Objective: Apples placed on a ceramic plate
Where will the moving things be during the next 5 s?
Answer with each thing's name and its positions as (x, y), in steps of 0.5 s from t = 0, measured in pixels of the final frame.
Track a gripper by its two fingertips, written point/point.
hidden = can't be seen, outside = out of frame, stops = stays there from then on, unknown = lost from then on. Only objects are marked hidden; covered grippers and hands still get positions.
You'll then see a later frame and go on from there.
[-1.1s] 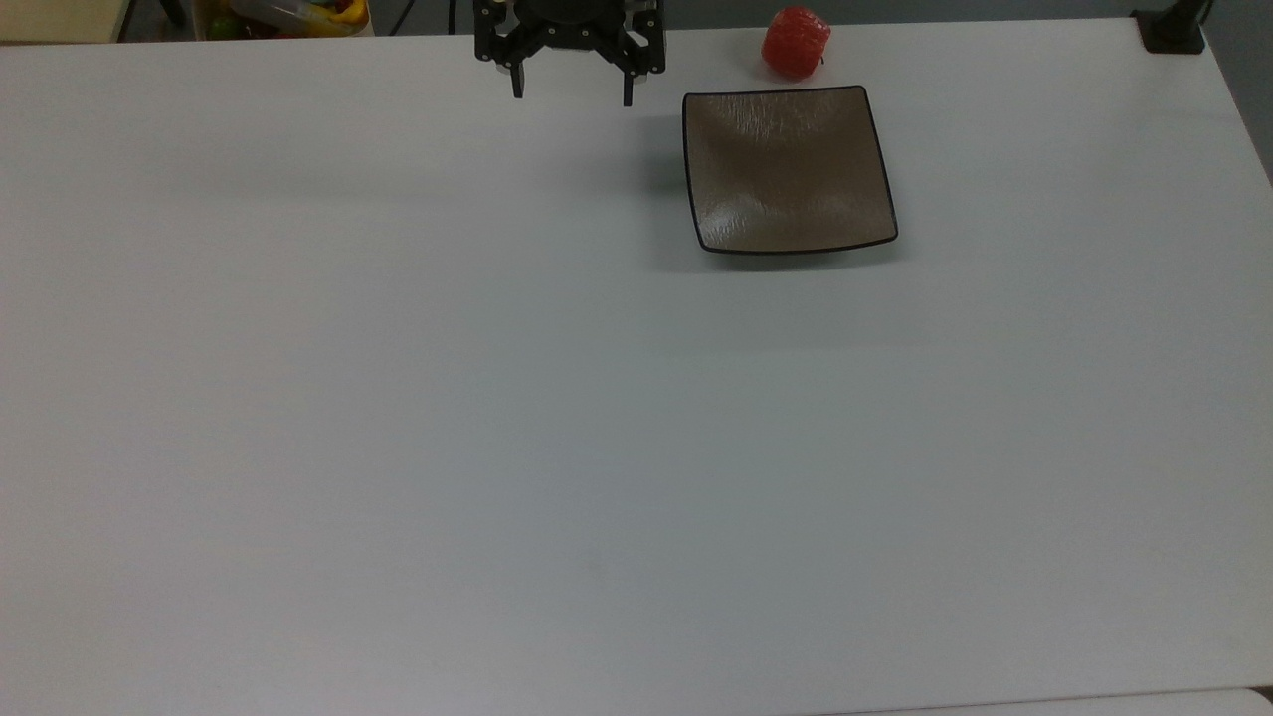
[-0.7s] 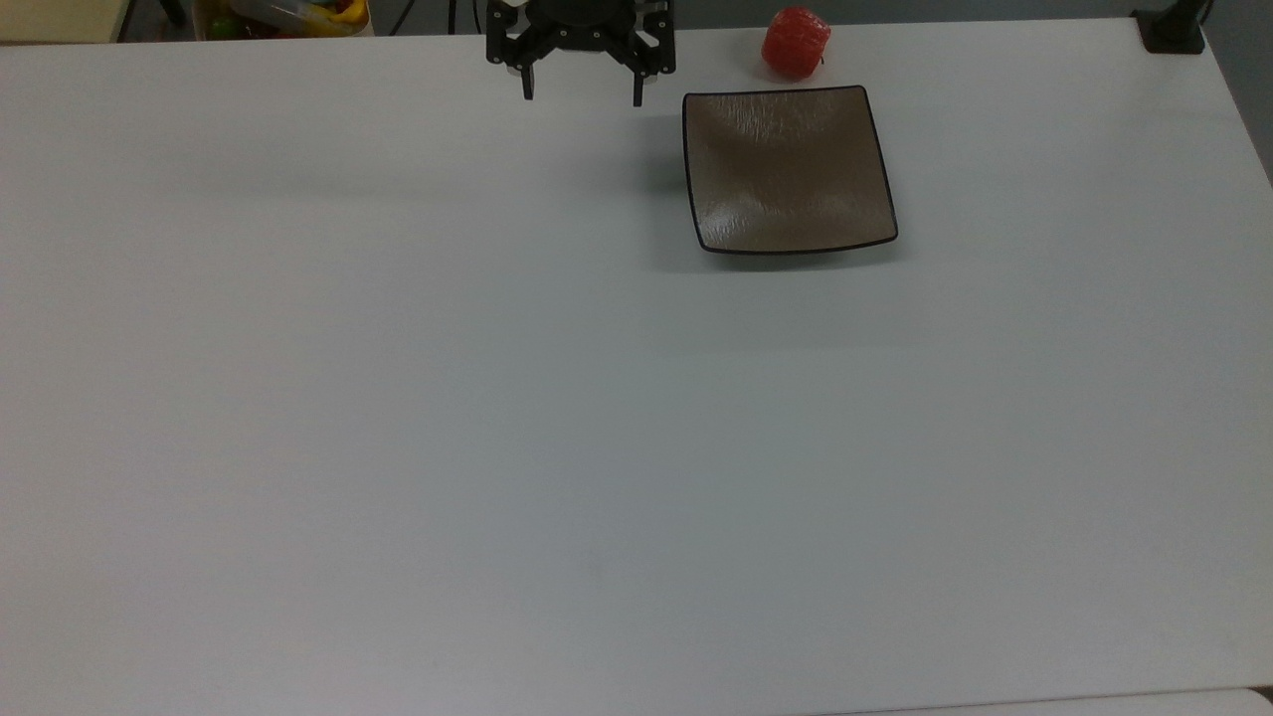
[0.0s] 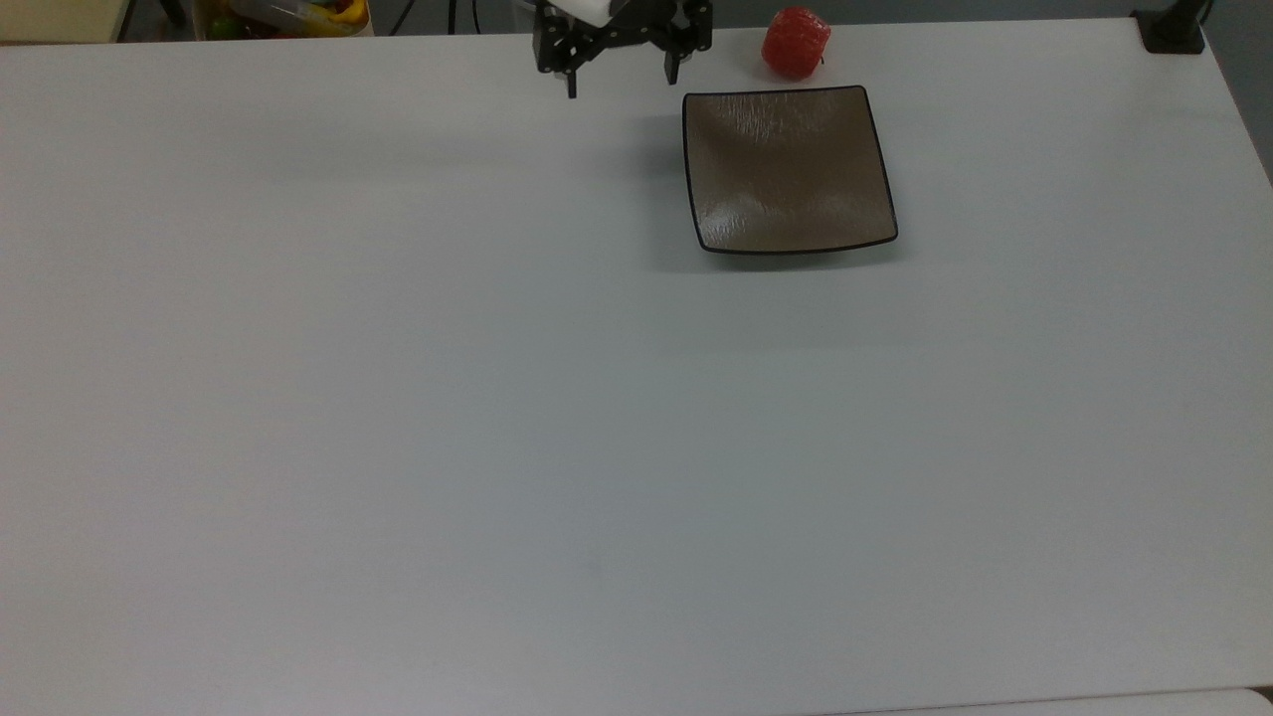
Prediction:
red apple: (796, 44) (796, 44) (796, 44) (796, 44) (796, 44) (796, 44) (796, 43) (798, 38) (799, 37) (808, 20) (809, 39)
gripper: (577, 93)/(668, 81) (683, 53)/(755, 23) (748, 26)/outside (760, 24)/outside (775, 46)/outside (785, 47)/outside (786, 52)/(813, 2) (786, 51)/(807, 12) (786, 52)/(805, 17) (801, 11)/outside (785, 46)/(817, 17)

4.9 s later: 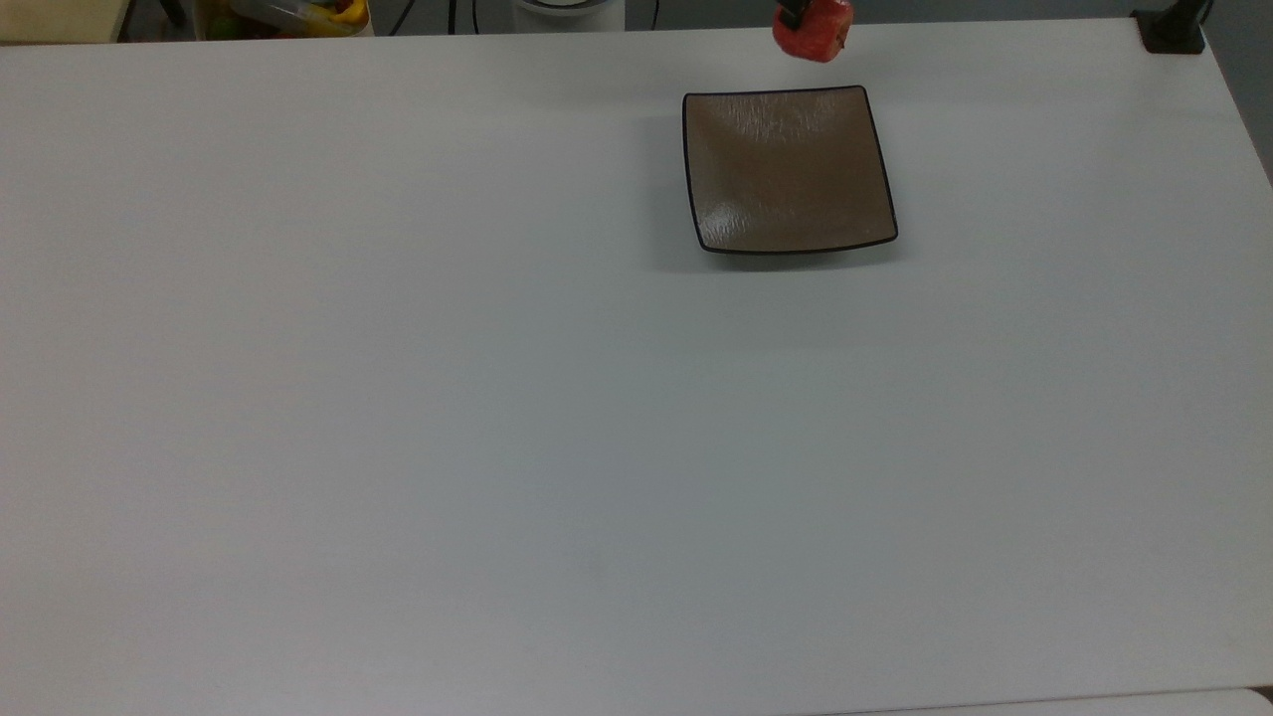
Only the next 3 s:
red apple: (814, 24) (795, 84) (794, 155) (803, 180) stops
gripper: (790, 30)/(820, 0) (772, 96)/(806, 67) (761, 108)/(814, 63) (764, 104)/(823, 63) (691, 101)/(774, 80) (565, 113)/(660, 110) (536, 128)/(629, 134)

